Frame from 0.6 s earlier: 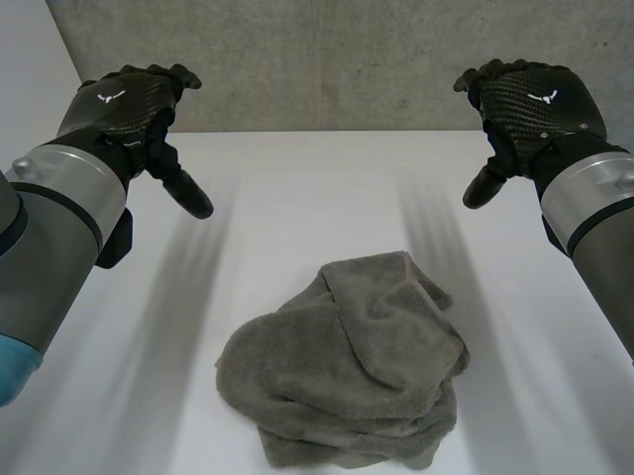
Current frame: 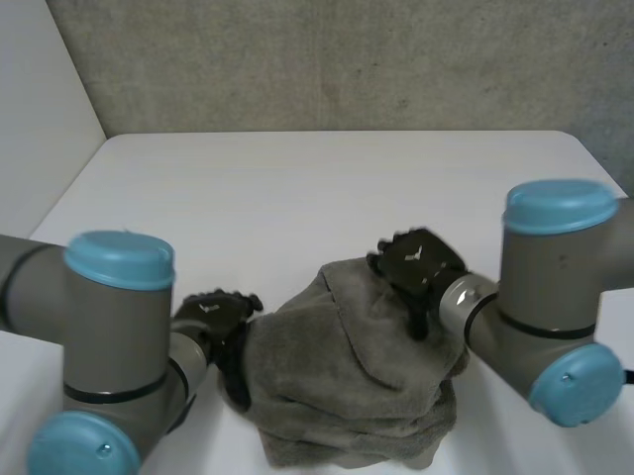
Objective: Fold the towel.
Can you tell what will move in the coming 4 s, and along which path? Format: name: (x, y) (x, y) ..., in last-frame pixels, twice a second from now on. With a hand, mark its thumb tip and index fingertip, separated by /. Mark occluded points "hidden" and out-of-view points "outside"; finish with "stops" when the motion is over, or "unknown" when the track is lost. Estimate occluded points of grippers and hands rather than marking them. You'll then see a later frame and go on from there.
gray towel: (350, 367) (345, 358) (341, 348) (340, 347) (350, 250) (386, 262) (413, 323) (427, 338) (429, 341)
left hand: (243, 406)/(260, 308) (252, 389)/(272, 306) (261, 372)/(284, 305) (252, 339)/(268, 232) (210, 175)/(212, 132) (234, 222)/(245, 155) (266, 309)/(285, 223) (270, 294)/(287, 205) (282, 270)/(299, 189)
right hand: (418, 334)/(372, 267) (440, 336)/(388, 257) (461, 338)/(403, 247) (426, 318)/(381, 253) (434, 177)/(412, 141) (456, 241)/(421, 190) (490, 328)/(440, 257) (539, 307)/(482, 214) (457, 296)/(402, 215)

